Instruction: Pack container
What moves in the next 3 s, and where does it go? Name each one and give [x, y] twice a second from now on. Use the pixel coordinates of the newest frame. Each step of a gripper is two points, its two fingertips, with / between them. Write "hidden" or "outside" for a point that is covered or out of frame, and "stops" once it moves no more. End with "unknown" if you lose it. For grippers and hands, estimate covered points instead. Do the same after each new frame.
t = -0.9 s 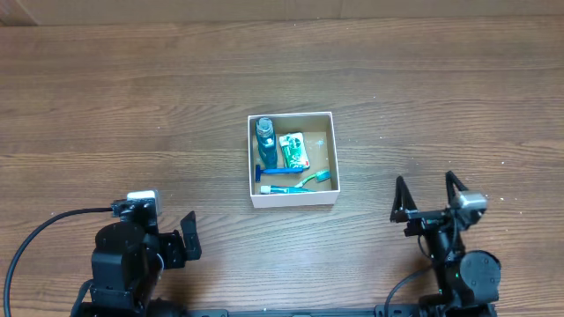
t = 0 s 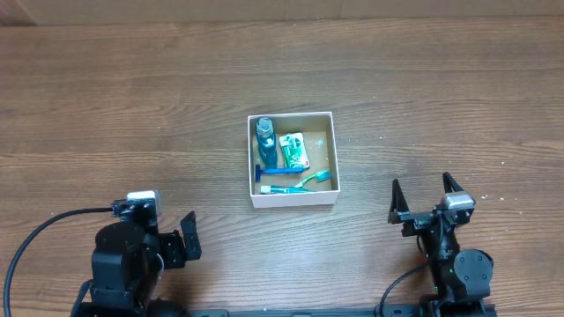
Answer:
robot's left gripper: [142, 220]/[193, 215] [142, 220]/[193, 215] [152, 211]/[199, 207] [153, 187]/[200, 186] stops

